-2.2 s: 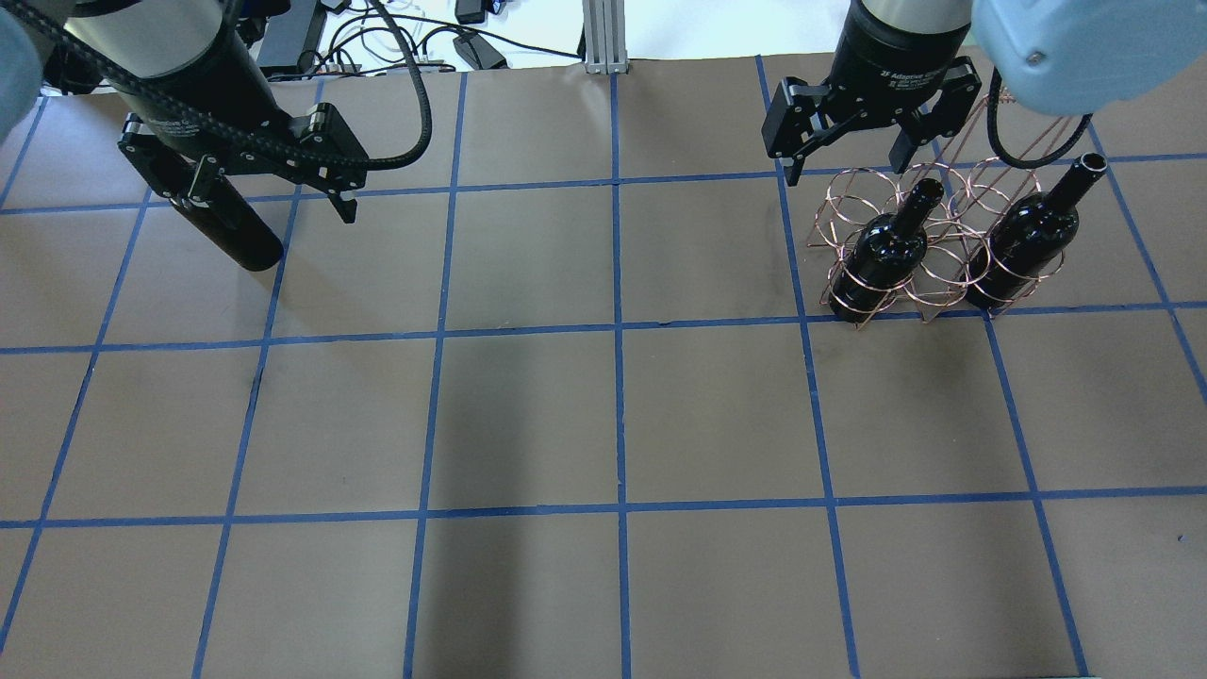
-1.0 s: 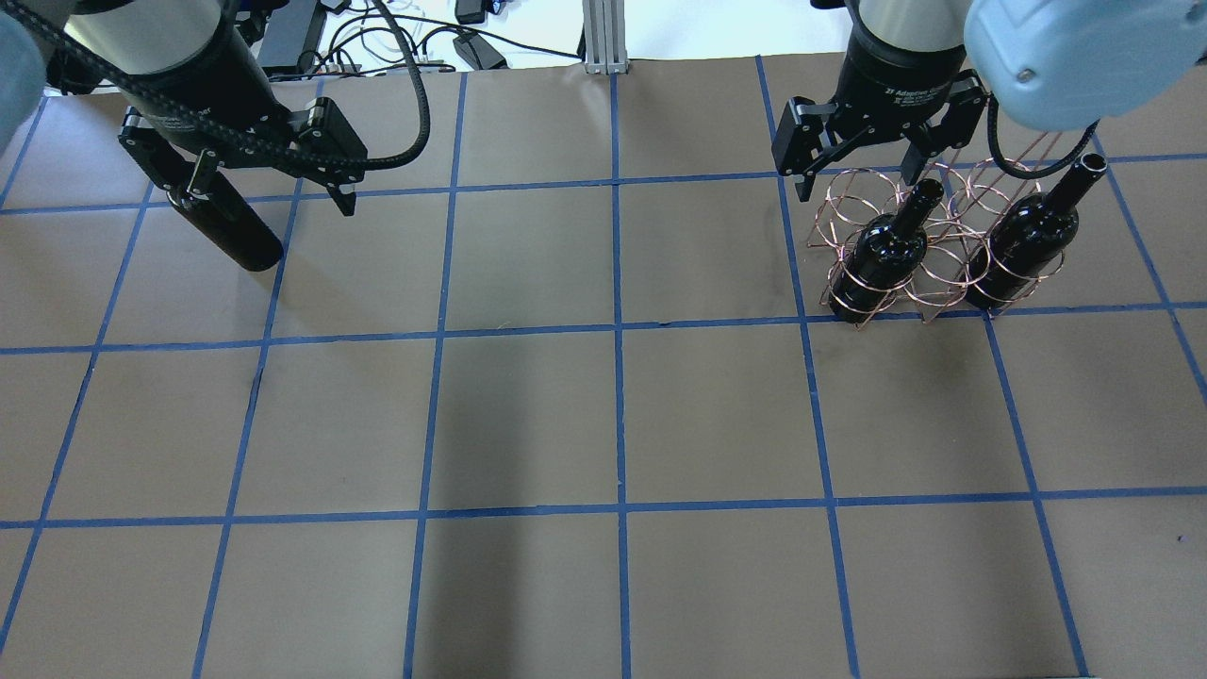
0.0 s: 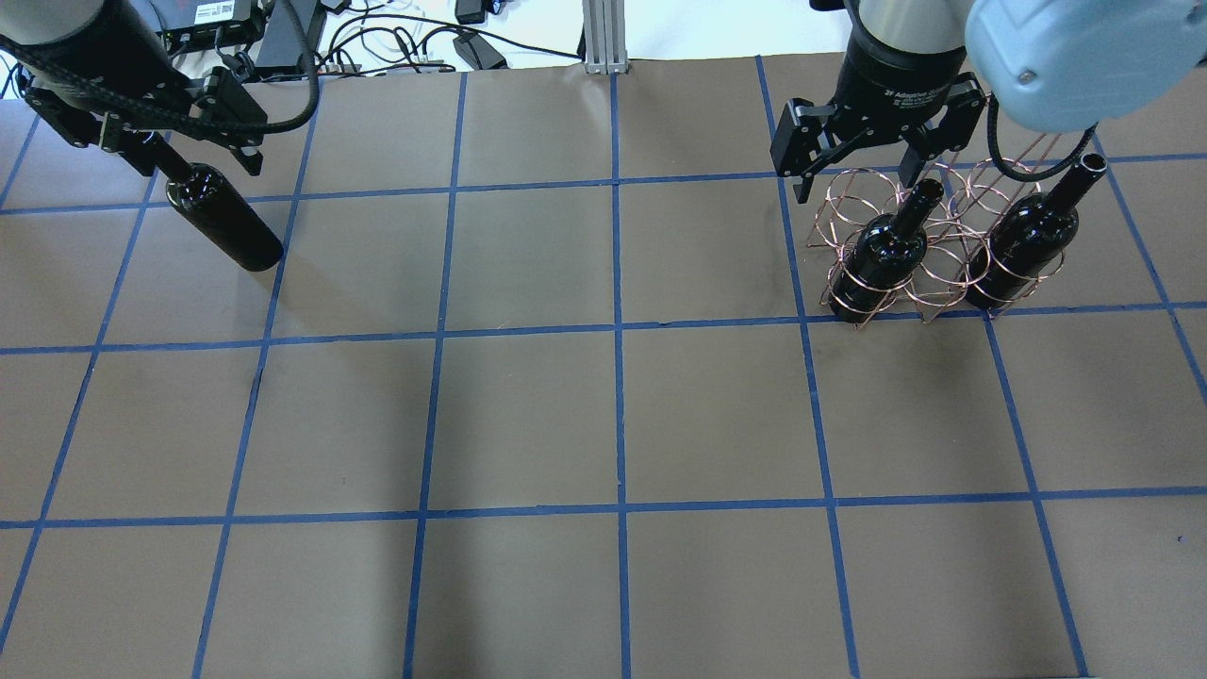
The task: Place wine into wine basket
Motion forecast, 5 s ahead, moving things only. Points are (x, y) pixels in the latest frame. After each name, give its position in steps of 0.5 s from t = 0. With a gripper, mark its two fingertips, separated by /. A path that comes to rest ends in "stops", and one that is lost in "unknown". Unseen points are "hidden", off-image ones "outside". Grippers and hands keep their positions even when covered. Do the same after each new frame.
dark wine bottle: (217, 208) (217, 208) (217, 208) (217, 208) (217, 208) (217, 208) (217, 208) (217, 208) (219, 204) (248, 197) (356, 235)
robot's left gripper: (128, 157)/(226, 156) (86, 118)/(176, 115) (94, 128)/(175, 127) (106, 128)/(182, 133) (123, 135)/(195, 141) (134, 146)/(196, 151) (149, 152)/(187, 155) (153, 153)/(183, 155) (155, 150)/(181, 152) (209, 133)/(236, 135) (340, 164)/(370, 159)

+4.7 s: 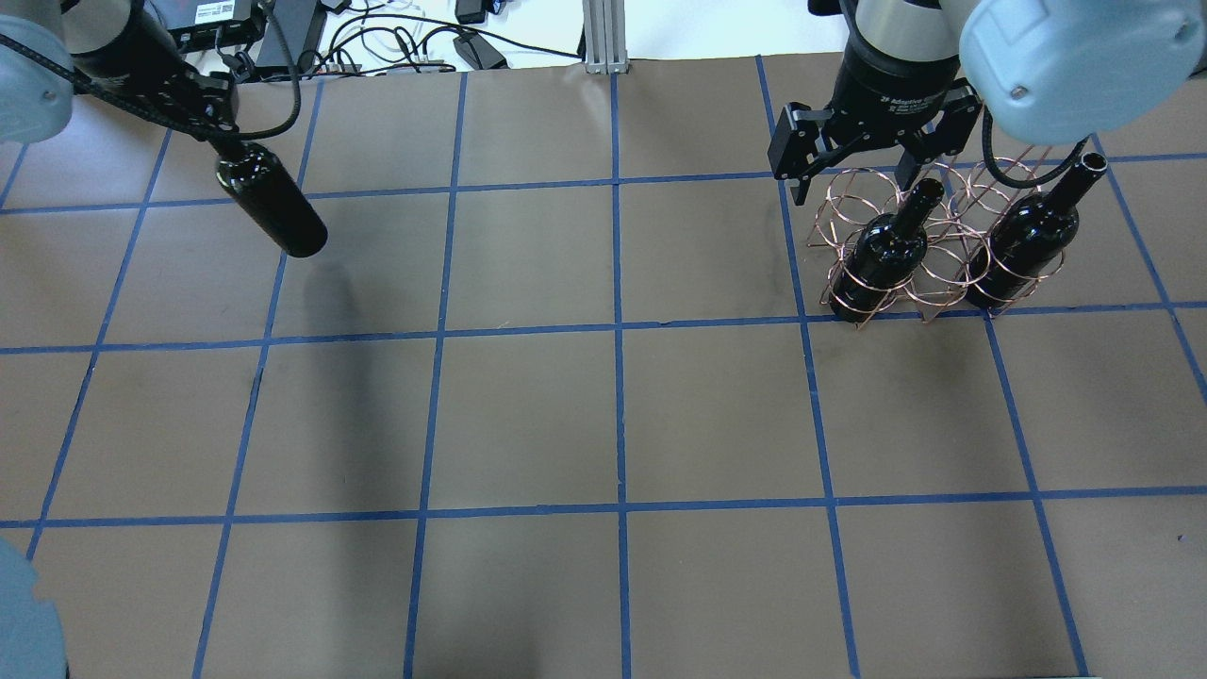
dark wine bottle: (266, 194) (426, 266) (543, 323) (565, 342) (572, 351) (576, 356) (577, 359) (577, 363) stops
robot's left gripper: (261, 142)/(290, 140) (407, 195)/(439, 188) (515, 282)/(548, 274) (537, 300)/(568, 292) (547, 305)/(578, 298) (547, 311)/(578, 304) (551, 311)/(581, 303) (551, 317)/(580, 310) (549, 321)/(583, 313) (523, 314)/(603, 294) (447, 271)/(543, 261)

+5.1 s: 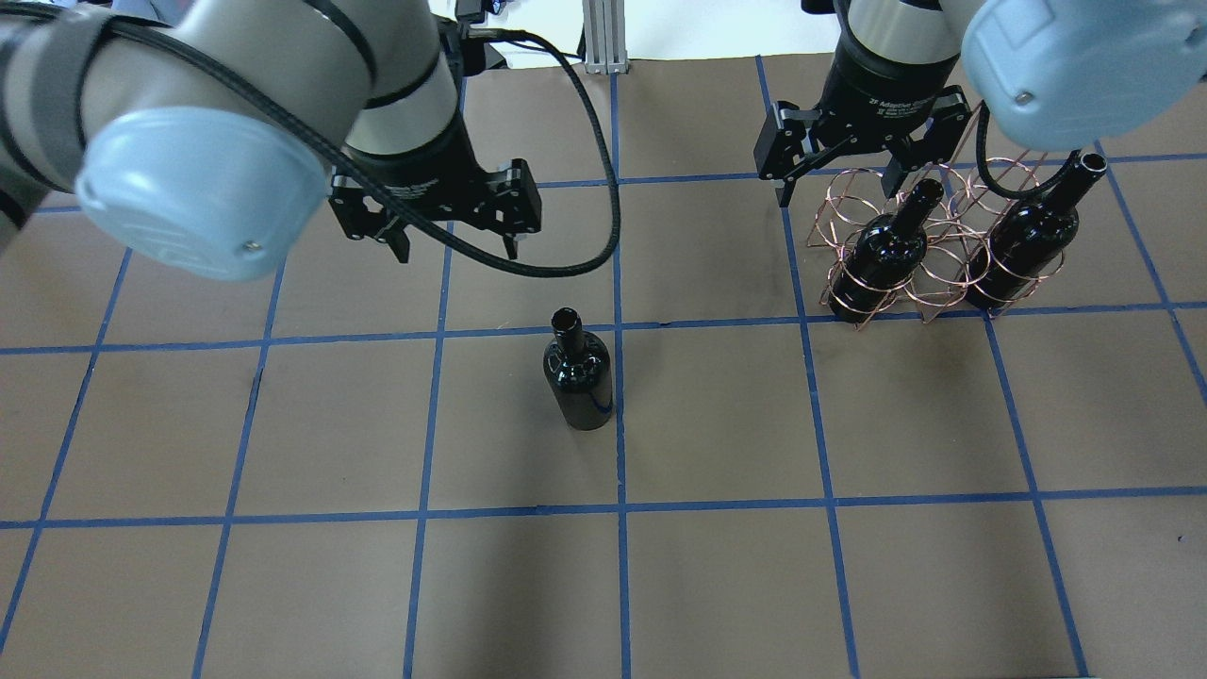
dark wine bottle: (579, 372) (579, 372) (579, 372) (579, 372) (579, 372) (579, 372) (579, 372) (579, 372) (579, 372) (572, 373) (628, 342)
robot's left gripper: (415, 255)/(513, 250) (308, 221)/(409, 224) (272, 208)/(373, 215) (266, 212)/(366, 220) (268, 218)/(368, 224) stops
robot's right gripper: (784, 199)/(882, 190) (701, 227)/(800, 221) (587, 279)/(684, 277) (540, 314)/(632, 311) (540, 327)/(623, 324) (538, 328)/(618, 323) (543, 330)/(613, 326) (548, 336)/(599, 334) (551, 339)/(593, 337) (554, 341)/(584, 340) (574, 323)/(603, 321)

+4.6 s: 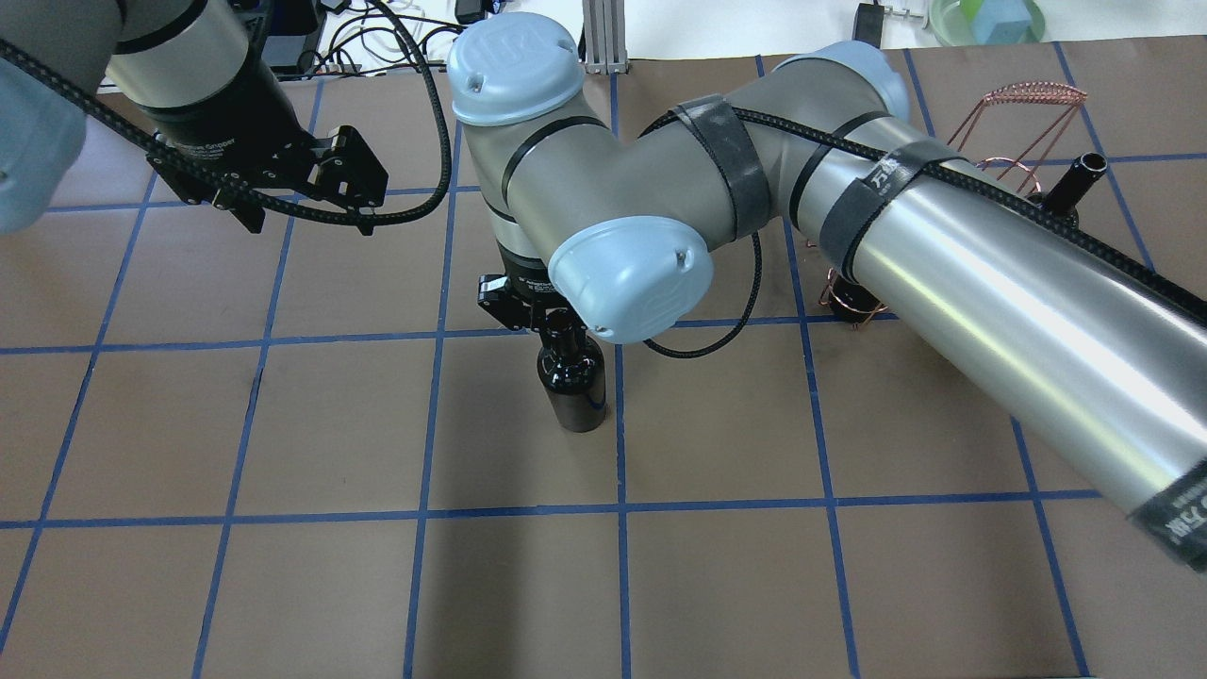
dark wine bottle: (571, 373) (638, 337) (708, 300) (819, 278) (930, 255) (983, 235) (992, 217) (1000, 198) (996, 204) (991, 211) (987, 214)
robot's right gripper: (553, 341)/(583, 340) (584, 315)/(614, 313) (698, 253)/(731, 250) (830, 217)/(865, 212) (953, 192)/(990, 186) (1061, 162)/(1098, 153) (1062, 132)/(1097, 122) (1042, 128)/(1074, 118) (1031, 138)/(1062, 128) (1027, 145)/(1057, 135) (1020, 151)/(1049, 141)

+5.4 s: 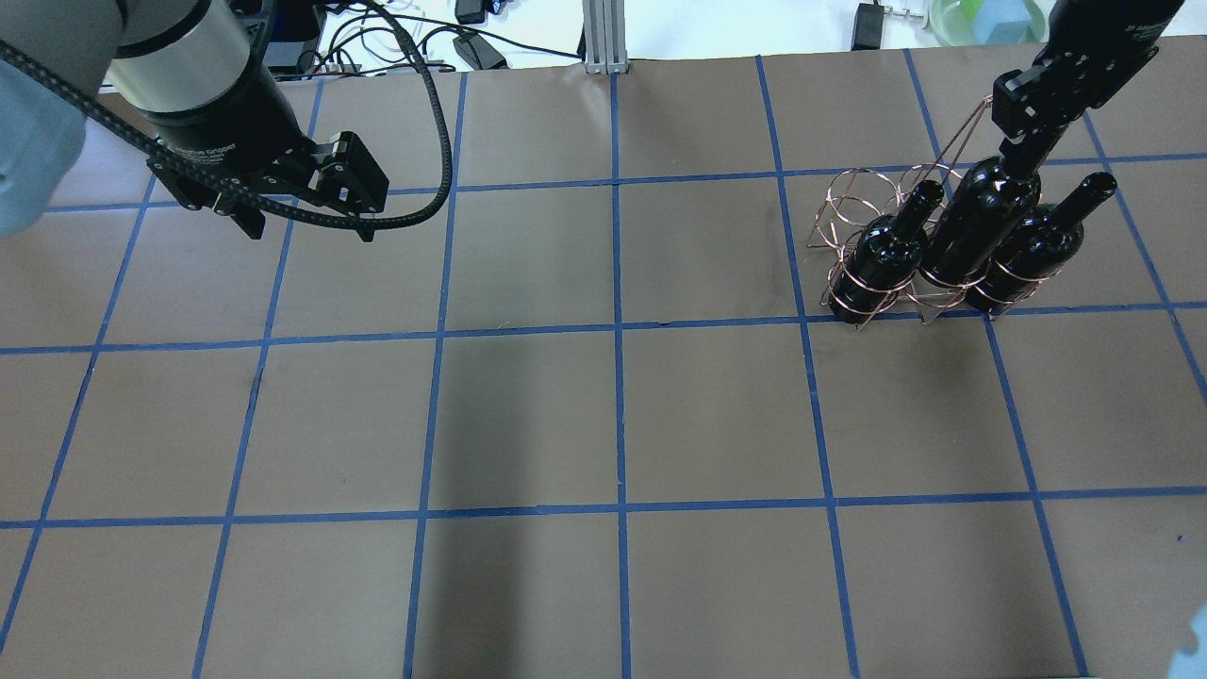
dark wine bottle: (983, 217) (975, 220) (968, 224) (964, 230) (960, 238) stops
robot's right gripper: (1014, 152)/(1043, 142) (1004, 155)/(1031, 145) (997, 161)/(1023, 151) (991, 169)/(1017, 160) (987, 179)/(1012, 170) (986, 185)/(1011, 176) (985, 195)/(1010, 186) (978, 193)/(1029, 174) (1011, 160)/(1097, 126) (1024, 129)/(1130, 104) (974, 124)/(1085, 108)

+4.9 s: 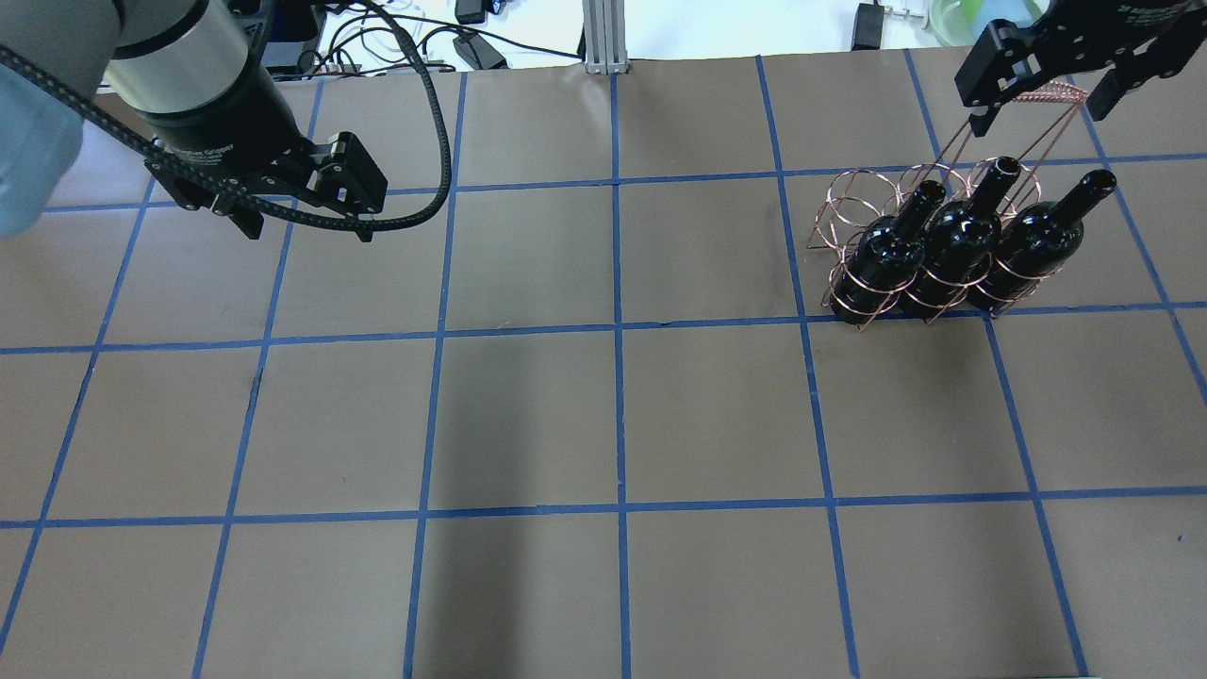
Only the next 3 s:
robot's right gripper: (985, 125)/(1096, 108) (935, 127)/(1048, 107) (831, 153)/(935, 134) (824, 157)/(927, 141) (830, 164)/(933, 152) (844, 176)/(950, 163) (854, 177)/(960, 162)

